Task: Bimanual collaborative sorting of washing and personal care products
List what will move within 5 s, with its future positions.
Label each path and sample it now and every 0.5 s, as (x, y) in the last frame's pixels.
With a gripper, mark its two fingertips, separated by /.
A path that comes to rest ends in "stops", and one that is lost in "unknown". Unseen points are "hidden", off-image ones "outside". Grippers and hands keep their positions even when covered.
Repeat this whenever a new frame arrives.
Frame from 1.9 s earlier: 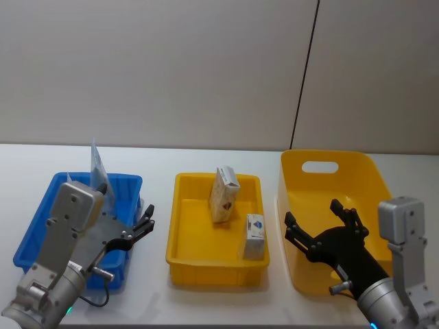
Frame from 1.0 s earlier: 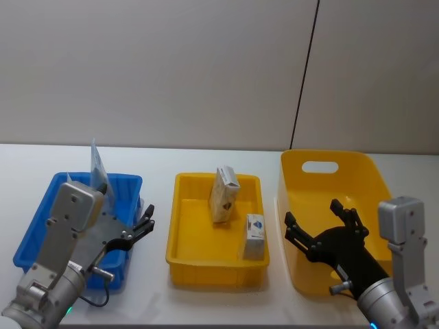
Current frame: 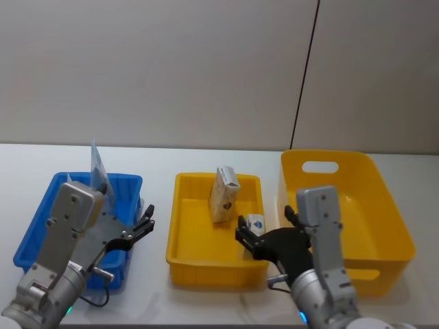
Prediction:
small white carton with blue logo: (253, 237) (253, 237) (253, 237) (253, 237) (253, 237) (253, 237) (253, 237) (253, 237) (251, 234) (250, 222) (256, 189)
robot's right gripper: (240, 219)/(285, 208) (222, 225)/(268, 216) (218, 232)/(263, 225) (231, 233)/(277, 228) (236, 231)/(281, 226) (229, 230)/(273, 225) (229, 234)/(271, 230) (237, 235)/(264, 232) (243, 232)/(257, 231) (243, 220)/(257, 218) (249, 186)/(264, 184)

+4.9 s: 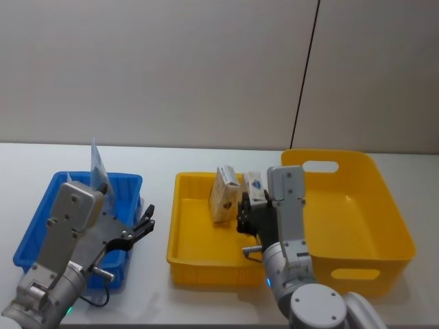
small white carton with blue logo: (252, 195) (270, 165) (296, 167) (319, 180) (330, 191) (315, 225) (309, 239) stops
robot's left gripper: (106, 187)/(150, 209) (106, 187)/(150, 209) (106, 187)/(150, 209) (106, 187)/(150, 209) (106, 187)/(150, 209) (106, 187)/(150, 209) (106, 187)/(150, 209) (97, 184)/(142, 206) (66, 189)/(114, 207) (53, 194)/(101, 206) (56, 200)/(102, 209)
robot's right gripper: (245, 195)/(260, 192) (267, 163)/(282, 160) (293, 166)/(309, 164) (315, 180)/(330, 177) (323, 188)/(339, 185) (316, 190)/(353, 185) (305, 186)/(349, 178) (294, 181)/(339, 171) (291, 180)/(336, 169) stops

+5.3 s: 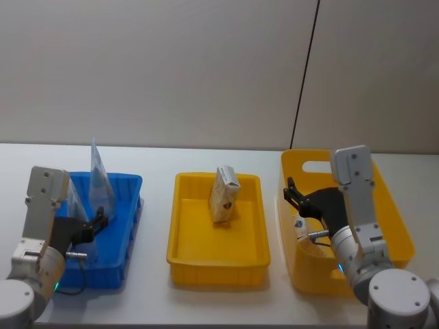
light blue and white tube: (77, 221) (75, 220) (73, 218) (72, 212) (76, 199) (84, 181) (103, 172) (133, 164) (164, 155) (178, 152) (183, 151)
robot's left gripper: (54, 204)/(99, 211) (49, 208)/(92, 215) (60, 210)/(83, 214) (66, 210)/(80, 213) (71, 193)/(83, 195) (79, 169)/(92, 173) (99, 163)/(110, 169) (131, 155)/(142, 162) (165, 146)/(176, 153) (177, 144)/(188, 150) (180, 143)/(191, 149)
robot's right gripper: (290, 179)/(335, 168) (290, 179)/(335, 168) (290, 179)/(335, 168) (290, 179)/(335, 168) (290, 179)/(335, 168) (290, 179)/(335, 168) (290, 179)/(335, 168) (290, 179)/(335, 168) (290, 180)/(335, 169) (278, 184)/(322, 170) (251, 192)/(291, 171)

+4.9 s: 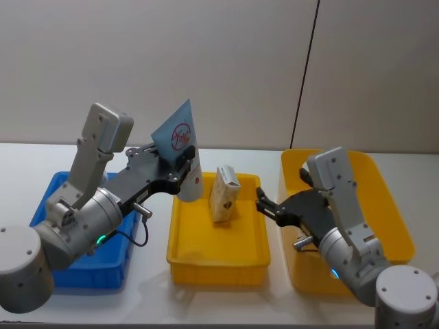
light blue and white tube: (182, 151) (184, 150) (185, 150) (185, 150) (185, 150) (185, 150) (184, 150) (184, 150) (192, 146) (216, 141) (251, 140)
robot's left gripper: (180, 143)/(191, 150) (181, 143)/(192, 149) (182, 142)/(193, 149) (182, 142)/(192, 149) (182, 142)/(192, 149) (182, 142)/(192, 149) (182, 142)/(192, 149) (176, 137)/(201, 152) (168, 133)/(208, 158) stops
robot's right gripper: (258, 190)/(299, 171) (227, 200)/(264, 173) (199, 210)/(230, 174) (188, 203)/(216, 167) (176, 201)/(204, 165) (168, 193)/(193, 162) (167, 186)/(185, 163) (166, 184)/(184, 162) (171, 178)/(190, 156) (197, 168)/(218, 149) (231, 161)/(254, 147)

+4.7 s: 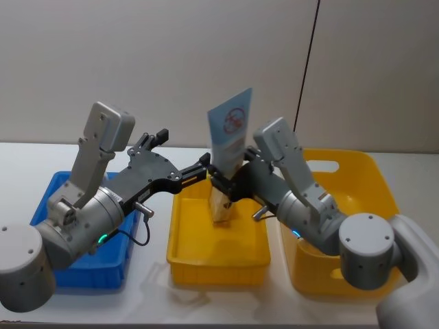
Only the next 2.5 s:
light blue and white tube: (228, 140) (265, 141) (303, 142) (341, 162) (365, 178) (365, 203)
robot's right gripper: (211, 165)/(233, 148) (246, 160)/(270, 147) (281, 162)/(307, 153) (321, 176)/(348, 171) (350, 193)/(377, 191) (336, 190)/(380, 185)

